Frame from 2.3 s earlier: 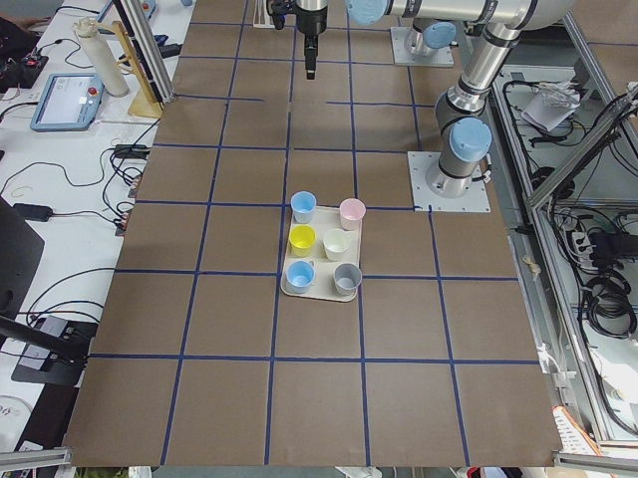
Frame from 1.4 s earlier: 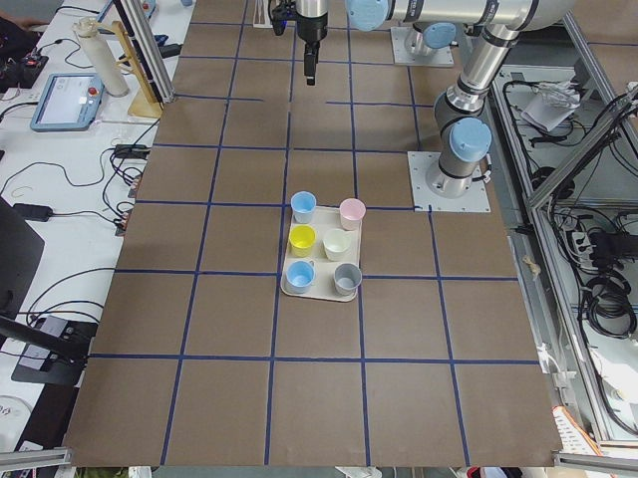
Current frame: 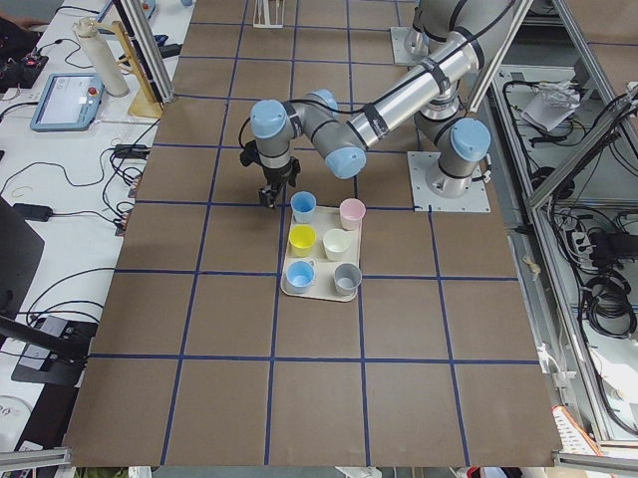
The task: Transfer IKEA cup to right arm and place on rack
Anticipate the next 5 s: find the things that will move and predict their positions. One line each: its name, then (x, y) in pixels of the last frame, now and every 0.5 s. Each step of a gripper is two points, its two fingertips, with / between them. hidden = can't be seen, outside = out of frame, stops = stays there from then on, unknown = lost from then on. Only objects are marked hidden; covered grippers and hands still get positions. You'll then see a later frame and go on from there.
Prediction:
light blue cup: (303, 207) (303, 207) (303, 207) (304, 207) (302, 184) (302, 138) hidden hidden hidden hidden hidden
gripper: (271, 207)/(293, 185) (278, 218)/(299, 197) (286, 226)/(304, 207) (294, 216)/(298, 212) (291, 194)/(295, 189) (289, 151)/(294, 146) outside outside outside outside outside

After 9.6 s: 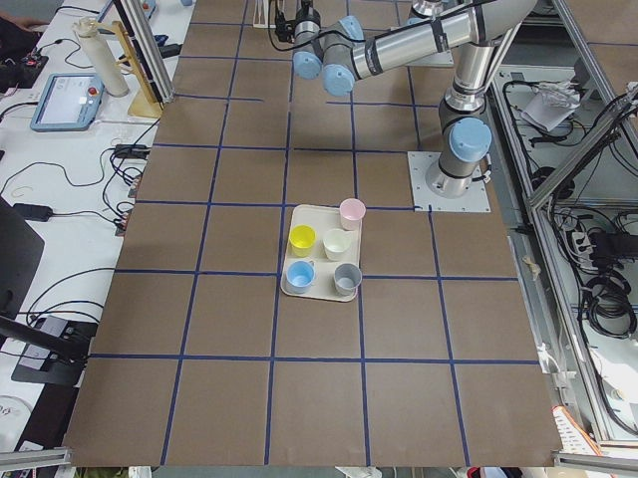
gripper: (306, 0)/(306, 6) (299, 5)/(299, 17) (289, 59)/(290, 59) (284, 99)/(286, 90) (292, 84)/(293, 77) (297, 74)/(297, 68) stops

